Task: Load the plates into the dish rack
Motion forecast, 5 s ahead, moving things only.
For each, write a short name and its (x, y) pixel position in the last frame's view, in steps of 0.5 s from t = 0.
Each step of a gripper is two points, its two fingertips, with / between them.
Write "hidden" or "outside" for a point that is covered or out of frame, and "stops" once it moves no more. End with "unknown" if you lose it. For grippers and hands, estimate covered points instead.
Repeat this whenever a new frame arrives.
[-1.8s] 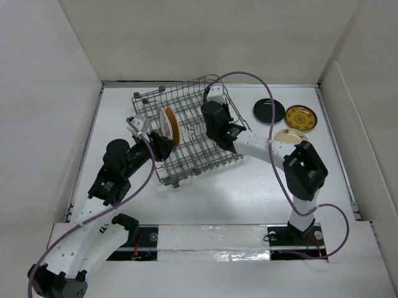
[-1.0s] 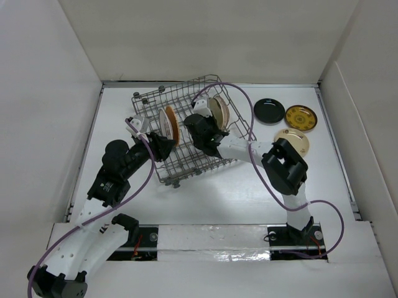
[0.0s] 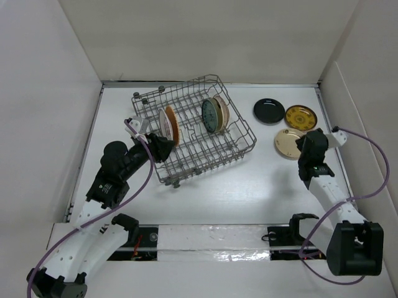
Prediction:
cream floral plate: (292, 143) (292, 143) (287, 140) (284, 120) (212, 89) hidden (205, 117) (207, 121) stops
robot's left gripper: (167, 138)/(175, 140) (167, 138)/(175, 141) (167, 138)/(175, 141) (168, 138)/(175, 141) (166, 137)/(174, 140) (161, 136)/(169, 138) stops
robot's right gripper: (304, 134)/(308, 140) (300, 147)/(304, 157) (296, 150)/(296, 150) (297, 131)/(297, 131) (231, 90)/(231, 90) (218, 105)/(218, 105) (212, 114)/(212, 114) (204, 116)/(214, 113) (274, 88)/(274, 88) (276, 122)/(281, 127) (272, 121)/(276, 128)

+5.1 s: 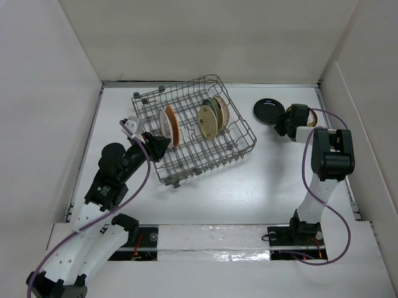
black plate: (269, 111) (266, 109) (243, 84) (216, 51) hidden hidden (195, 115) (198, 120) stops
robot's left gripper: (165, 137)/(169, 138) (165, 137)/(170, 138) (165, 137)/(170, 138) (155, 134)/(162, 136) (149, 133)/(158, 134) (149, 133)/(158, 134) (150, 133)/(158, 134) (150, 133)/(158, 135) (151, 133)/(159, 135) (156, 136)/(159, 136) (155, 137)/(161, 139)
robot's right gripper: (272, 120)/(275, 126) (272, 121)/(272, 121) (275, 106)/(275, 106) (226, 66)/(226, 66) (204, 99)/(204, 99) (205, 107)/(205, 107) (202, 117)/(202, 117) (200, 121)/(207, 119) (284, 84)/(284, 84) (305, 119)/(309, 130) (307, 126)/(308, 133)

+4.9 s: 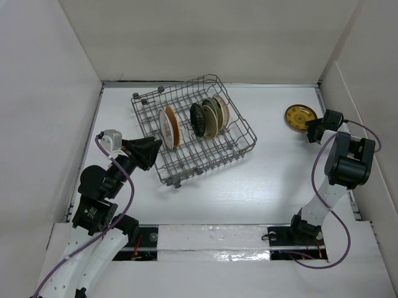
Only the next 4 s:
yellow patterned plate: (301, 117) (299, 115) (300, 109) (225, 65) (191, 101) (192, 115) (193, 122) stops
robot's right gripper: (307, 125)/(308, 134) (308, 127)/(308, 127) (308, 119)/(308, 119) (246, 71)/(246, 71) (204, 99)/(204, 99) (200, 111)/(200, 111) (197, 115)/(197, 115) (197, 111)/(203, 110) (231, 109)/(243, 108)

